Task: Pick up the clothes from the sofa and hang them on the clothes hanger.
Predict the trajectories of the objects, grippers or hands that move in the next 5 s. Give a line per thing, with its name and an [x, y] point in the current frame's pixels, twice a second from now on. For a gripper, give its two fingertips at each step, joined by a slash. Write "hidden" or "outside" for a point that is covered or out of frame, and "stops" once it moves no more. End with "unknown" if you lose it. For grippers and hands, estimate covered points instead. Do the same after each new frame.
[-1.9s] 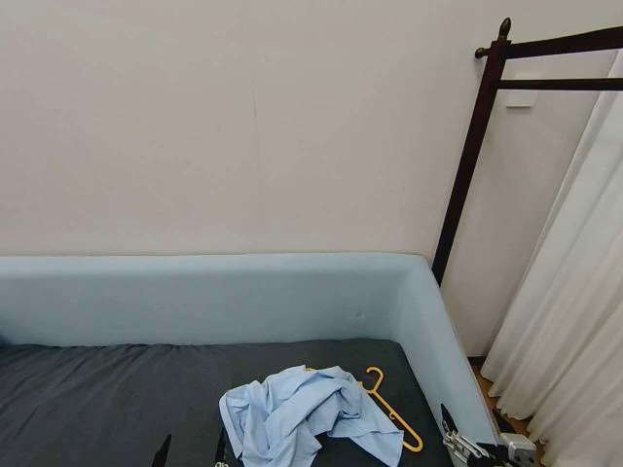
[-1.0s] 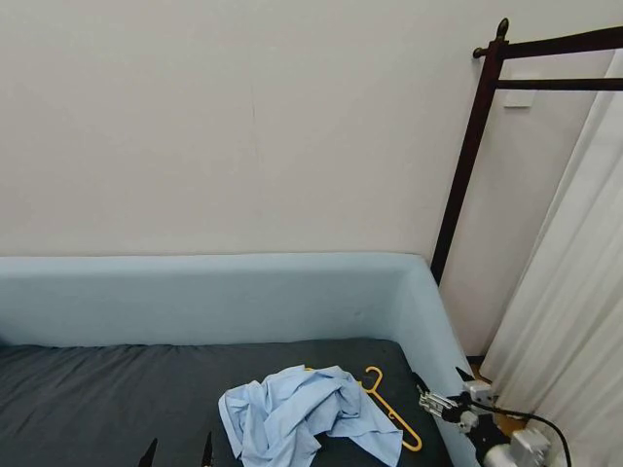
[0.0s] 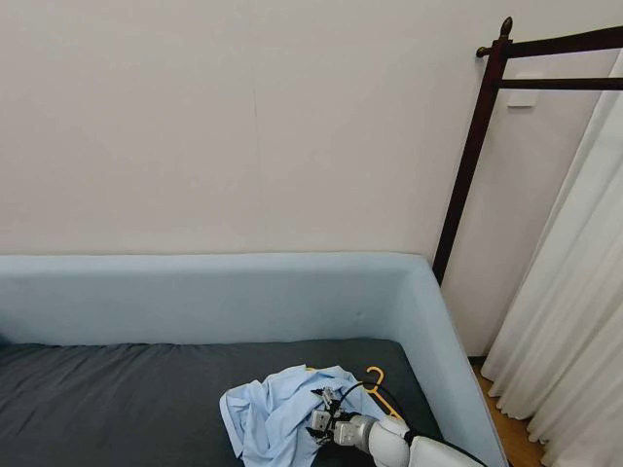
light blue shirt: [302, 414] [302, 414] [297, 413] [280, 393] [290, 402] [308, 415] stops
robot's right gripper: [314, 395]/[306, 430] [305, 397]/[303, 410] [293, 403]/[293, 403] [232, 296]/[232, 297] [323, 332]/[323, 332] [360, 371]/[360, 371] [383, 370]/[375, 373] [346, 408]/[322, 429] [311, 430]/[289, 463] [308, 425]/[284, 453] [312, 419]/[294, 440]

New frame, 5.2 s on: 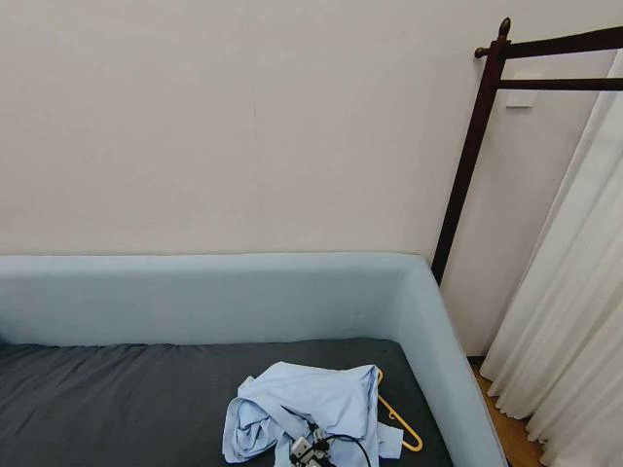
light blue shirt: [311, 414] [311, 414] [310, 414] [306, 412] [306, 408] [305, 409] [304, 409] [301, 399] [287, 348] [274, 298] [261, 260]
robot's left gripper: outside outside outside outside [190, 459]/[224, 456] [215, 450]/[241, 450] [231, 451]/[243, 451] [235, 449]/[236, 449] [214, 399]/[215, 399] [191, 240]/[192, 240] [169, 158]/[169, 158]
robot's right gripper: [309, 423]/[295, 440] [306, 428]/[304, 430] [304, 394]/[304, 394] [308, 357]/[308, 357] [311, 347]/[311, 347] [309, 352]/[308, 352] [302, 351]/[302, 351] [306, 351]/[306, 351] [328, 336]/[327, 336] [324, 242]/[323, 242] [330, 179]/[329, 179]

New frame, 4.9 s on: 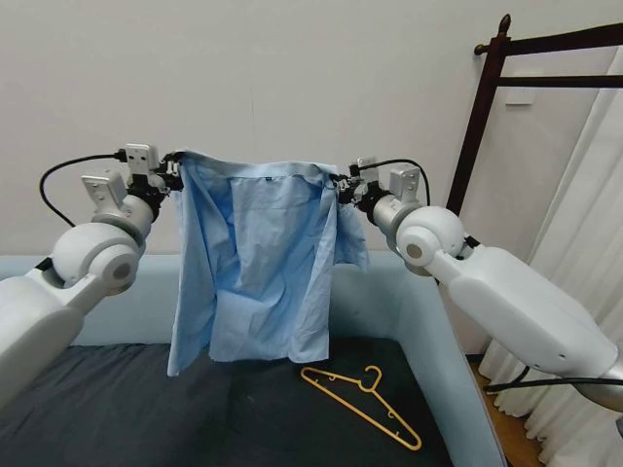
light blue shirt: [263, 258] [255, 270] [249, 336] [250, 381] [263, 400] [263, 402] [264, 406] stops
yellow clothes hanger: [365, 404] [365, 404] [365, 404] [365, 404] [365, 404] [365, 404] [365, 404] [365, 404] [367, 403] [371, 401] [374, 387]
robot's left gripper: [179, 154]/[180, 154] [153, 162]/[153, 162] [148, 193]/[148, 193] [189, 289]/[189, 289] [214, 317]/[215, 317] [222, 317]/[223, 317] [231, 330]/[231, 330] [221, 339]/[221, 339] stops
robot's right gripper: [334, 175]/[333, 175] [325, 180]/[325, 180] [327, 211]/[327, 211] [315, 302]/[314, 302] [325, 347]/[325, 347] [355, 357]/[340, 363] [392, 383]/[369, 397] [400, 394]/[378, 405] [397, 405]/[385, 411] [392, 409]/[391, 410] [397, 368]/[396, 369]

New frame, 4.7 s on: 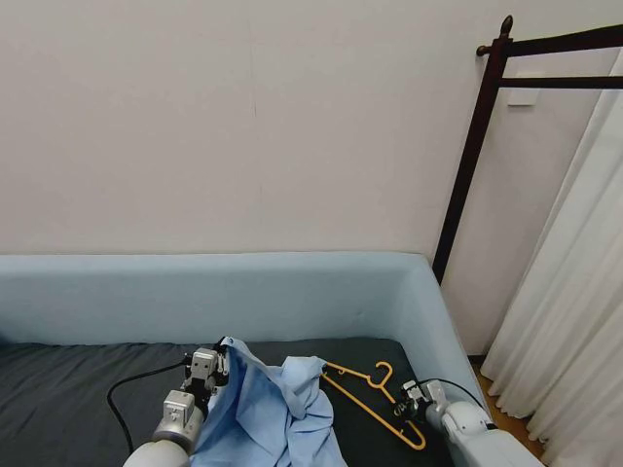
light blue shirt: [266, 412] [264, 409] [263, 407] [263, 407] [263, 406] [261, 400] [258, 393] [256, 389] [254, 384] [257, 380] [261, 382]
yellow clothes hanger: [373, 401] [376, 377] [370, 360] [334, 367] [304, 369] [298, 349] [292, 328] [287, 320] [282, 315] [287, 308] [293, 305]
robot's left gripper: [224, 340]/[224, 340] [224, 332]/[224, 332] [228, 323]/[228, 323] [232, 325]/[232, 325] [231, 329]/[231, 329] [244, 324]/[244, 324] [254, 321]/[254, 321] [272, 311]/[272, 311] [267, 321]/[268, 321] [273, 336]/[285, 339] [240, 301]/[269, 321]
robot's right gripper: [395, 405]/[394, 405] [411, 350]/[409, 351] [414, 370]/[412, 371] [369, 396]/[367, 398] [350, 377]/[349, 378] [333, 363]/[332, 365] [328, 333]/[327, 334] [319, 326]/[318, 327] [315, 321]/[314, 322] [316, 307]/[315, 309] [334, 305]/[333, 307]

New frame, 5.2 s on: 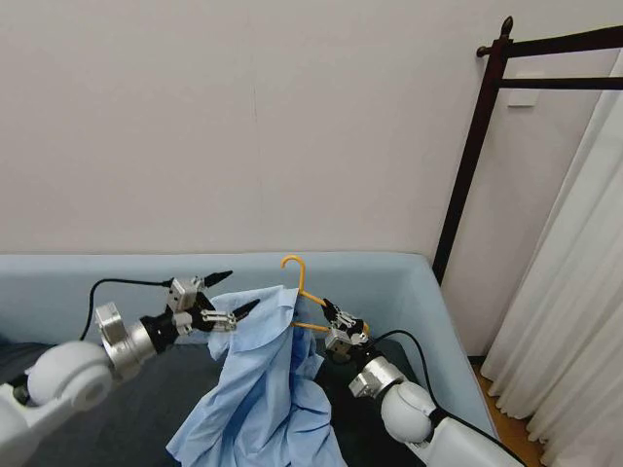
light blue shirt: [260, 384] [259, 381] [259, 383] [259, 385] [259, 385] [261, 377] [268, 368] [273, 360] [273, 358] [270, 361] [264, 364]
yellow clothes hanger: [291, 305] [292, 300] [291, 302] [291, 305] [289, 303] [281, 280] [288, 266] [295, 255] [296, 254] [291, 259] [277, 266]
robot's left gripper: [231, 276]/[256, 302] [239, 268]/[250, 293] [259, 295]/[264, 316] [267, 302]/[269, 307] [264, 305]/[265, 307] [257, 295]/[257, 296] [259, 278]/[259, 278] [269, 274]/[269, 274] [270, 274]/[270, 275] [265, 277]/[265, 278] [250, 285]/[250, 285]
robot's right gripper: [326, 303]/[325, 304] [329, 297]/[328, 298] [328, 305]/[327, 307] [327, 303]/[326, 304] [323, 303]/[321, 305] [343, 323]/[326, 342] [346, 353]/[317, 374] [334, 343]/[303, 359] [329, 337]/[299, 350] [313, 338]/[300, 343] [310, 343]/[310, 344]

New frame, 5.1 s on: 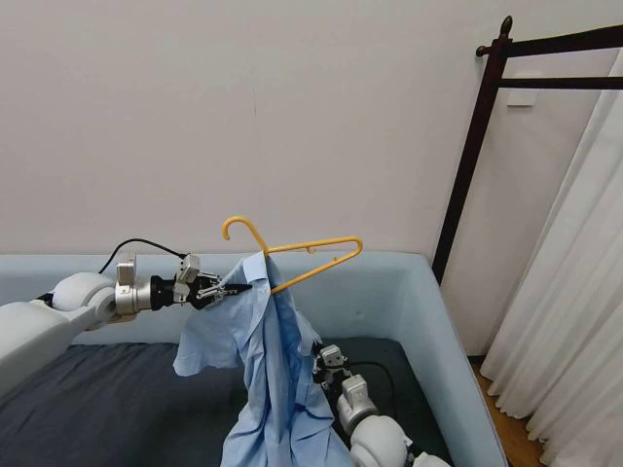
light blue shirt: [263, 364] [273, 365] [275, 364] [275, 360] [275, 357] [277, 351] [280, 349] [282, 339] [284, 320] [287, 306] [292, 309]
yellow clothes hanger: [273, 268] [266, 278] [250, 279] [244, 286] [239, 293] [251, 284] [265, 281] [274, 269] [280, 247] [287, 232] [295, 239]
robot's left gripper: [247, 286]/[247, 286] [241, 293]/[241, 293] [229, 293]/[229, 293] [222, 316]/[222, 316] [207, 303]/[207, 303] [237, 294]/[237, 294] [231, 299]/[231, 299] [256, 274]/[256, 274] [247, 245]/[247, 245] [256, 244]/[257, 245] [262, 253]/[262, 254]
robot's right gripper: [314, 342]/[313, 342] [337, 307]/[337, 307] [345, 284]/[345, 285] [351, 266]/[350, 266] [350, 260]/[350, 260] [332, 246]/[331, 247] [341, 255]/[341, 255] [328, 271]/[328, 271] [347, 266]/[339, 271] [366, 250]/[338, 259] [352, 245]/[314, 259]

